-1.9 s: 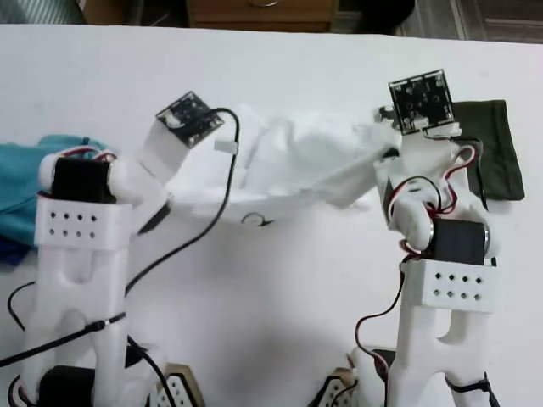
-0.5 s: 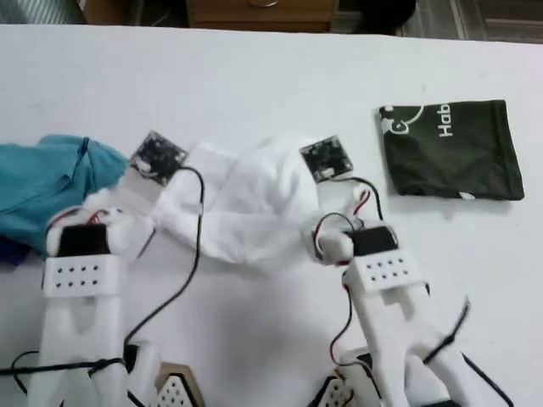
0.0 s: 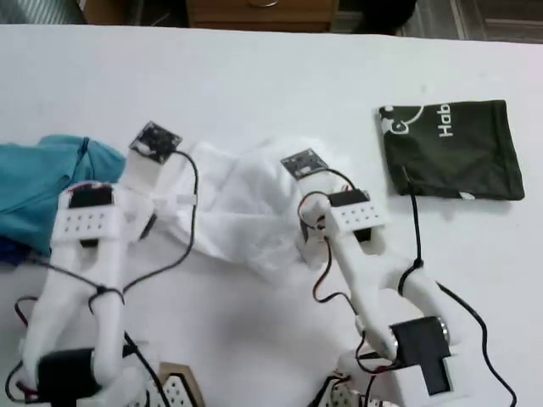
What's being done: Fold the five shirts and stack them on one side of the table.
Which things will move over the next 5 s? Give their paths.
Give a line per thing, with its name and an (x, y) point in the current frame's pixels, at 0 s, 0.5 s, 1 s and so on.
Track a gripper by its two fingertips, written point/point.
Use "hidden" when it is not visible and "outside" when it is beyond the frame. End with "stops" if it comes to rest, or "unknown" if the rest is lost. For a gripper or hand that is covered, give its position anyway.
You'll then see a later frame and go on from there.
white printed T-shirt: (252, 207) (252, 208) (252, 208) (252, 208) (252, 208) (252, 208) (252, 199) (255, 192) stops
left gripper: (161, 213)/(166, 216) (160, 216)/(165, 220) (160, 216)/(165, 220) (160, 216)/(165, 220) (160, 216)/(165, 220) (160, 216)/(165, 220) (158, 214)/(164, 217) (163, 216)/(168, 219) (164, 219)/(176, 227) (144, 192)/(166, 206) (137, 184)/(163, 197)
right gripper: (304, 246)/(330, 235) (307, 254)/(332, 242) (316, 242)/(342, 232) (308, 249)/(334, 239) (305, 252)/(328, 242) (308, 254)/(320, 249) (330, 226)/(336, 223) (351, 188)/(357, 186) stops

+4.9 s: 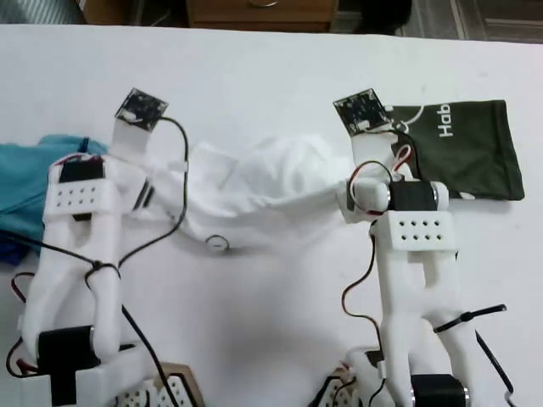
white printed T-shirt: (252, 193) (252, 193) (252, 193) (252, 193) (252, 193) (252, 193) (252, 193) (252, 193) (252, 193) (252, 193) (261, 177)
left gripper: (137, 185)/(163, 198) (135, 179)/(164, 193) (135, 179)/(165, 192) (136, 167)/(166, 180) (148, 155)/(158, 159) (139, 148)/(164, 158) (149, 153)/(176, 164) (156, 160)/(180, 169) (160, 170)/(172, 175) (162, 173)/(167, 176) (157, 144)/(163, 146)
right gripper: (350, 185)/(356, 182) (350, 185)/(356, 182) (350, 184)/(356, 182) (350, 183)/(356, 181) (350, 183)/(356, 181) (350, 183)/(356, 181) (350, 183)/(356, 181) (350, 183)/(356, 181) (350, 183)/(356, 181) (350, 183)/(356, 180) (375, 138)/(381, 136)

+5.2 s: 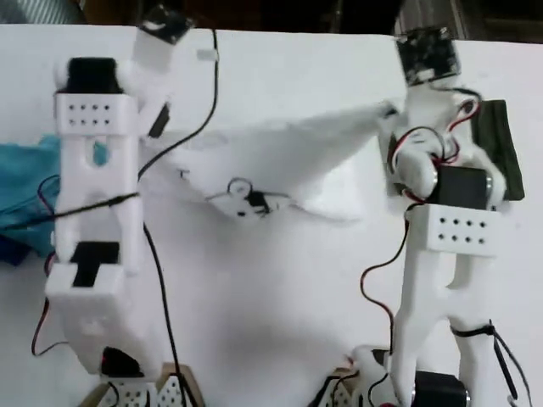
white printed T-shirt: (266, 166) (271, 136) (278, 186) (284, 236) (287, 269) (281, 232) (278, 212) (277, 204) (277, 196) (277, 197) (275, 207)
left gripper: (154, 126)/(160, 129) (126, 94)/(132, 97) (102, 128)/(111, 130) (79, 163)/(90, 163) (68, 184)/(80, 184) (108, 156)/(117, 157) (134, 137)/(141, 139) (150, 125)/(157, 127) (166, 113)/(172, 114) (172, 120)/(178, 121) (160, 144)/(165, 146)
right gripper: (391, 109)/(398, 107) (434, 56)/(443, 55) (460, 141)/(473, 142) (486, 226)/(503, 228) (496, 270)/(517, 273) (442, 152)/(466, 153) (410, 103)/(431, 102) (392, 100)/(407, 98) (374, 96)/(383, 95) (363, 107)/(370, 106) (359, 139)/(366, 137)

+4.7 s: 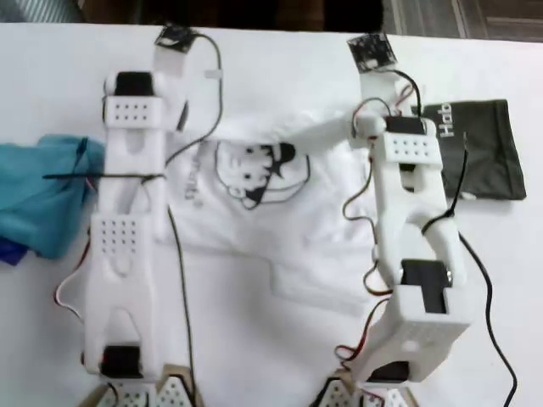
white printed T-shirt: (277, 202) (274, 211) (271, 220) (268, 226) stops
left gripper: (171, 133)/(176, 135) (153, 152)/(158, 154) (138, 174)/(143, 176) (141, 209)/(146, 211) (143, 226)/(148, 228) (131, 206)/(152, 217) (138, 178)/(160, 186) (158, 164)/(180, 172) (155, 163)/(175, 170) (143, 159)/(161, 164) (123, 165)/(144, 170)
right gripper: (361, 121)/(368, 120) (357, 150)/(364, 148) (353, 178)/(360, 176) (350, 218)/(357, 215) (344, 254)/(350, 251) (341, 252)/(363, 244) (351, 212)/(381, 205) (346, 181)/(376, 173) (333, 173)/(359, 165) (340, 168)/(361, 162) (344, 153)/(364, 148)

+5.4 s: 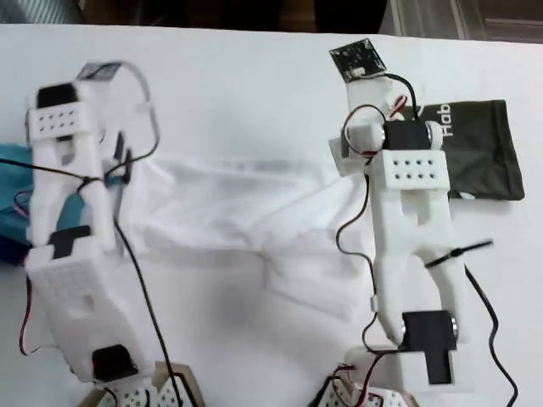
left gripper: (100, 177)/(126, 182) (113, 207)/(139, 210) (130, 209)/(137, 211) (136, 164)/(142, 165) (135, 181)/(141, 184) (132, 154)/(138, 157) (155, 170)/(161, 173) (150, 169)/(157, 171) (136, 161)/(144, 163) (132, 185)/(140, 187) (138, 220)/(147, 222)
right gripper: (341, 140)/(362, 133) (320, 148)/(342, 140) (323, 150)/(345, 142) (323, 160)/(345, 152) (327, 178)/(350, 170) (327, 163)/(351, 157) (329, 157)/(352, 153) (349, 155)/(369, 153) (362, 121)/(382, 119) (351, 92)/(372, 88) (340, 123)/(363, 116)

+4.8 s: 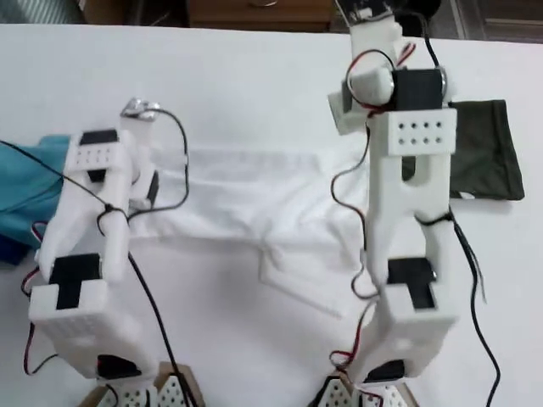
left gripper: (141, 215)/(149, 217) (134, 227)/(143, 230) (134, 229)/(143, 231) stops
right gripper: (341, 98)/(364, 92) (339, 161)/(362, 153) (300, 252)/(321, 238) (302, 256)/(322, 242) (304, 259)/(324, 246) (305, 263)/(326, 250) (295, 269)/(315, 254) (289, 272)/(308, 258) (286, 274)/(301, 262) (288, 284)/(298, 276) (291, 297)/(296, 292)

